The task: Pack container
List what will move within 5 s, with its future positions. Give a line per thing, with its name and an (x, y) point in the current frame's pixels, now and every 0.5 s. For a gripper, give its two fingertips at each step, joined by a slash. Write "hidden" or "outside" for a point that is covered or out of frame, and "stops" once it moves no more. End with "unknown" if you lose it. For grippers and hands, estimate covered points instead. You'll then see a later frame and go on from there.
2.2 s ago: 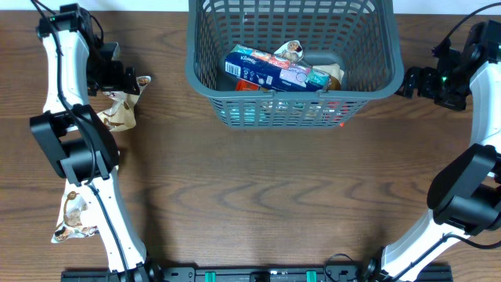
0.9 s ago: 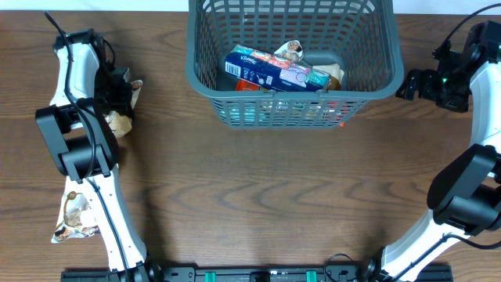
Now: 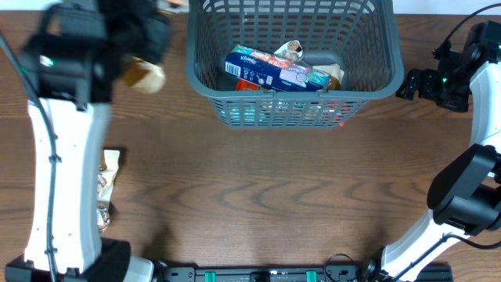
cream and brown snack pouch: (157, 45) (235, 54) (251, 67) (247, 75) stops
robot's left gripper: (165, 19)/(166, 20) (250, 9)/(251, 10) (261, 49)/(261, 52) (254, 35)/(262, 70) outside/(206, 23) (12, 92)/(73, 90) (31, 169)/(87, 157) (70, 168)/(114, 162) (68, 178)/(111, 169) (77, 188)/(118, 179) (71, 196)/(109, 183)

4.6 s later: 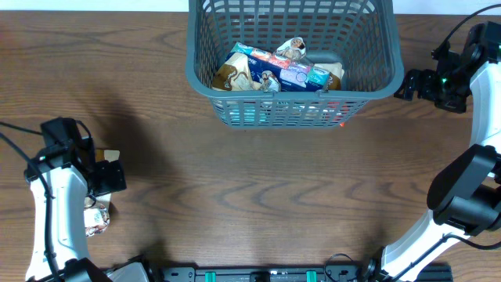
cream and brown snack pouch: (87, 195) (87, 195) (89, 189) (99, 177) (112, 116) (169, 35) (279, 27) (281, 39) (283, 50) (285, 61) (285, 61)
robot's left gripper: (75, 190)/(116, 180) (73, 196)/(111, 184) (90, 189)/(111, 182) (103, 182)/(107, 181) (117, 108)/(119, 108) (172, 7)/(175, 8) (264, 6)/(265, 9) (273, 43)/(273, 45) (270, 26)/(277, 66) outside/(228, 11) (40, 27)/(102, 35)
robot's right gripper: (399, 95)/(435, 104) (399, 95)/(434, 105) (399, 96)/(434, 105) (399, 96)/(434, 106) (399, 96)/(434, 106) (399, 96)/(434, 105) (399, 96)/(434, 105) (399, 96)/(434, 106) (399, 96)/(434, 106) (431, 41)/(474, 48) (451, 28)/outside

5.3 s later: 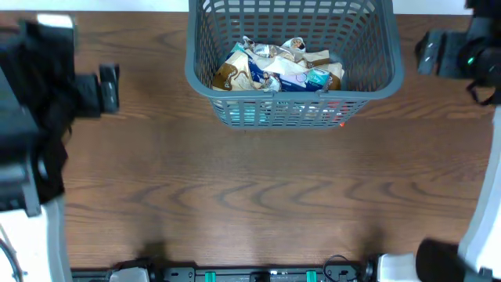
robot's left gripper: (50, 71)/(110, 75) (98, 143)/(147, 148) (110, 153)/(157, 160) (111, 153)/(157, 160) (111, 153)/(157, 160) (111, 153)/(157, 160) (111, 153)/(157, 160) (111, 153)/(157, 160) (111, 153)/(157, 160) (111, 153)/(157, 160) (122, 166)/(169, 178)
robot's right gripper: (419, 53)/(473, 55) (381, 148)/(432, 150) (375, 177)/(424, 178) (374, 182)/(422, 183) (373, 183)/(422, 183) (353, 165)/(397, 159) (347, 156)/(389, 151) (350, 159)/(392, 156) stops

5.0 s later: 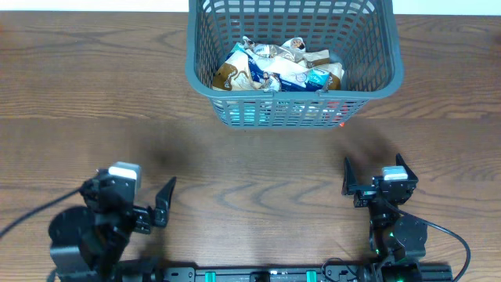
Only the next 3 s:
robot's left gripper: (121, 166)/(168, 178) (131, 153)/(177, 165) (134, 157)/(177, 165) (124, 159)/(167, 163) stops

